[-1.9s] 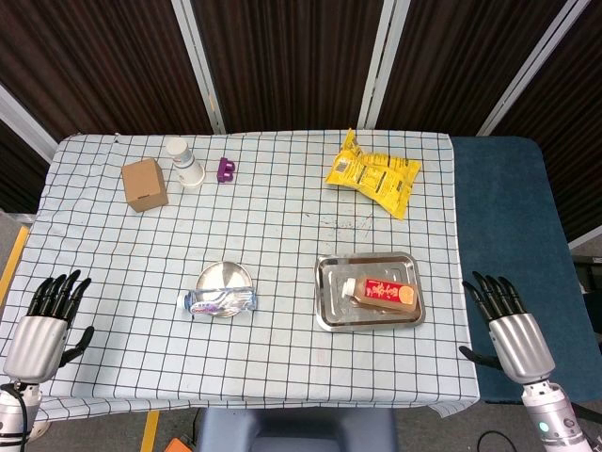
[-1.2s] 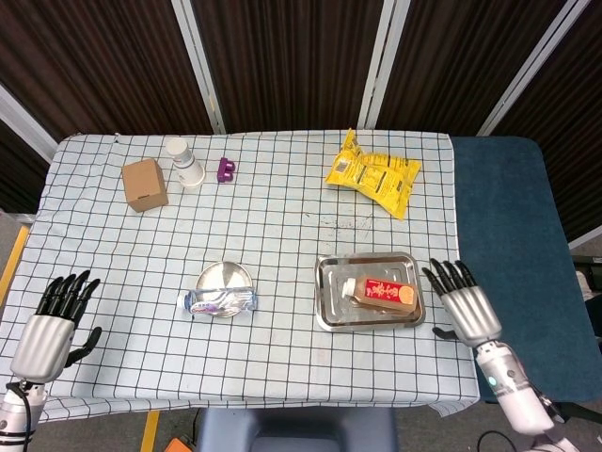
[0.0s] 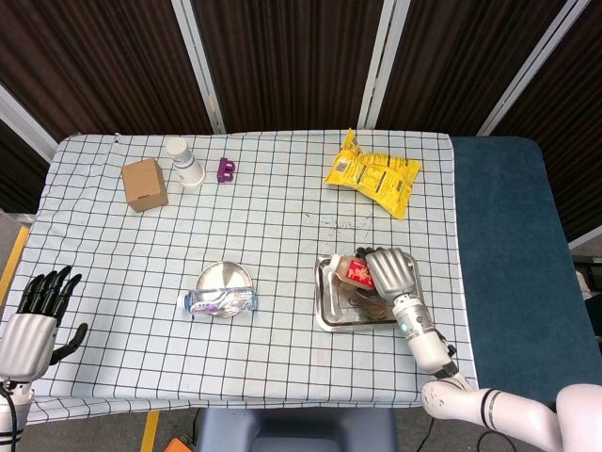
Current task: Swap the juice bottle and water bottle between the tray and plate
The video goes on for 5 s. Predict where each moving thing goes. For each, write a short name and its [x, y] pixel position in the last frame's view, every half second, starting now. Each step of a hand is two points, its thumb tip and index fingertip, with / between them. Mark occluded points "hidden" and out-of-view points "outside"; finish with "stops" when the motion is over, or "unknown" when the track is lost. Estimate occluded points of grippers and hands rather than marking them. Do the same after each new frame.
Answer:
brown juice bottle with red label: [366, 275] [290, 231] [274, 249] stops
clear water bottle: [218, 301] [218, 301] [218, 301] [218, 301] [218, 301] [218, 301] [233, 300] [268, 338] [274, 344] stops
left robot hand: [85, 324]/[80, 275] [80, 317]/[74, 268] [85, 318]/[80, 270] [137, 330]/[144, 285] [191, 332]/[210, 291] [208, 321]/[227, 280] [221, 316]/[237, 281] [256, 352]/[274, 321] [266, 357]/[290, 317] [239, 351]/[263, 313] [99, 325]/[95, 276]
right robot hand: [362, 291]/[357, 252] [287, 248]/[282, 207] [282, 268]/[277, 221] [358, 292]/[355, 235] [435, 329]/[440, 265] [455, 346]/[460, 280] [453, 348]/[456, 282] [453, 347]/[457, 281] [462, 344]/[469, 276] [449, 347]/[451, 281] [377, 295]/[371, 233]

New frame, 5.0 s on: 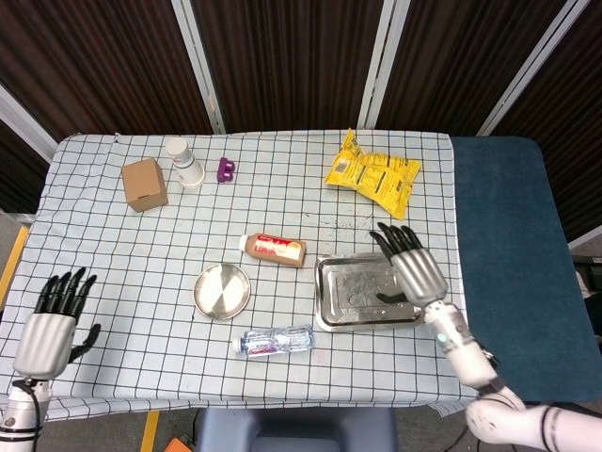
brown juice bottle with red label: [274, 249] [274, 249] [274, 249] [260, 250] [239, 263] [217, 284] [211, 290] stops
left robot hand: [99, 325]/[95, 276] [77, 323]/[70, 273] [74, 319]/[66, 269] [74, 320]/[65, 269] [76, 321]/[67, 270] [78, 321]/[71, 272] [83, 323]/[77, 273] [119, 333]/[122, 285] [193, 358]/[214, 314] [247, 369]/[275, 331] [270, 355]/[292, 319]
right robot hand: [377, 295]/[371, 233] [280, 284]/[275, 229] [273, 270]/[274, 229] [259, 268]/[262, 228] [240, 279]/[242, 239] [220, 302]/[217, 258] [220, 310]/[209, 257] [295, 311]/[287, 249] [426, 317]/[436, 251] [468, 328]/[487, 261] [467, 331]/[482, 264]

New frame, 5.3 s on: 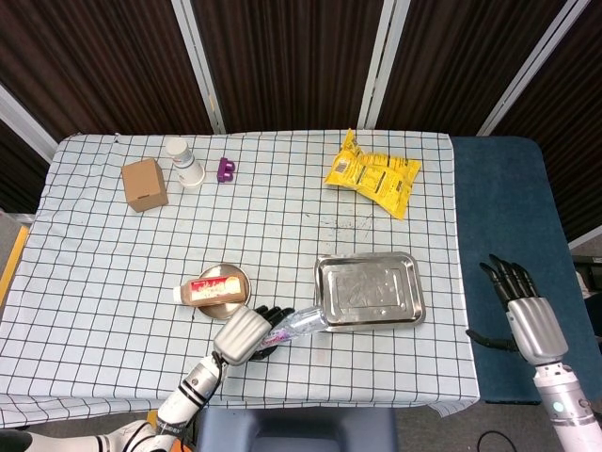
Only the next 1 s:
clear water bottle: [289, 329] [327, 300] [358, 302]
left robot hand: [276, 347]/[293, 310] [314, 316]/[334, 282] [344, 315]/[370, 281]
right robot hand: [467, 331]/[481, 264] [474, 324]/[491, 256] [477, 324]/[493, 255]

